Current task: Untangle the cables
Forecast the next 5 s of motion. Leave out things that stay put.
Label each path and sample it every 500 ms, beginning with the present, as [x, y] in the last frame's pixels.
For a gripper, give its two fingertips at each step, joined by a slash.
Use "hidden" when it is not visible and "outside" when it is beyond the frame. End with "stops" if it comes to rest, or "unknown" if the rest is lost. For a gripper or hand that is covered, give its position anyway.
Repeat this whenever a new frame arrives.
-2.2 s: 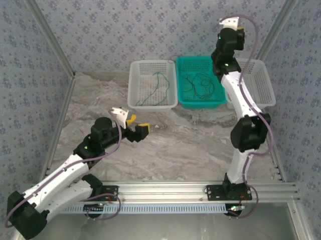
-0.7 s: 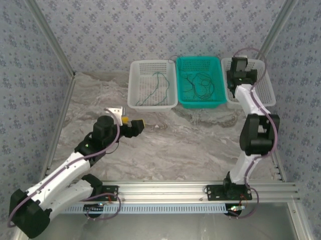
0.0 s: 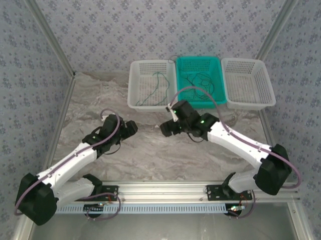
white cable: [154, 129] [154, 129] [154, 129] [161, 128] [167, 126] [191, 108] [219, 90] [235, 85] [237, 86] [227, 87] [211, 88]
robot's left gripper: [121, 133]/[134, 126] [123, 139]/[136, 133] [128, 142]/[138, 139] [133, 137]/[133, 137] [111, 125]/[111, 125] [155, 107]/[155, 107] [208, 63]/[209, 63] [214, 76]/[215, 76] [223, 87]/[227, 88] [219, 92]/[229, 97] [188, 87]/[200, 93]
robot's right gripper: [164, 127]/[179, 120] [162, 142]/[171, 139] [166, 143]/[170, 141] [178, 139]/[178, 139] [210, 132]/[210, 132] [212, 117]/[212, 117] [244, 100]/[244, 100] [254, 84]/[254, 85] [257, 61]/[258, 64] [235, 64]/[248, 75] [217, 73]/[231, 79]

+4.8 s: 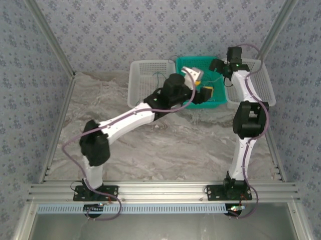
white cable: [213, 88] [209, 89] [209, 88] [210, 87] [210, 86] [211, 86] [212, 86] [216, 85] [225, 82] [242, 85] [242, 87]
robot's left gripper: [200, 83]/[211, 89] [185, 96]/[196, 102] [185, 96]/[196, 101] [181, 100]/[192, 106] [176, 102]/[188, 107] [176, 102]/[188, 107] [176, 102]/[188, 107] [176, 103]/[187, 108] [174, 106]/[185, 111] [174, 105]/[186, 109] [170, 106]/[182, 110]
robot's right gripper: [215, 66]/[230, 73] [222, 77]/[229, 80] [224, 75]/[225, 75] [227, 67]/[233, 70] [224, 71]/[230, 79] [222, 72]/[225, 78] [225, 72]/[225, 72] [237, 65]/[238, 65] [256, 62]/[256, 62] [269, 76]/[270, 77] [237, 72]/[247, 72]

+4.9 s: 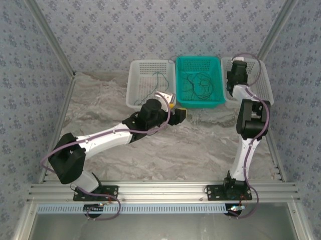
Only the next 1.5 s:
robot's left gripper: [174, 105]/[185, 110] [130, 106]/[149, 106] [88, 118]/[108, 115] [88, 121]/[105, 118]
robot's right gripper: [239, 72]/[242, 72] [233, 71]/[251, 76] [218, 117]/[236, 120] [218, 117]/[235, 119]

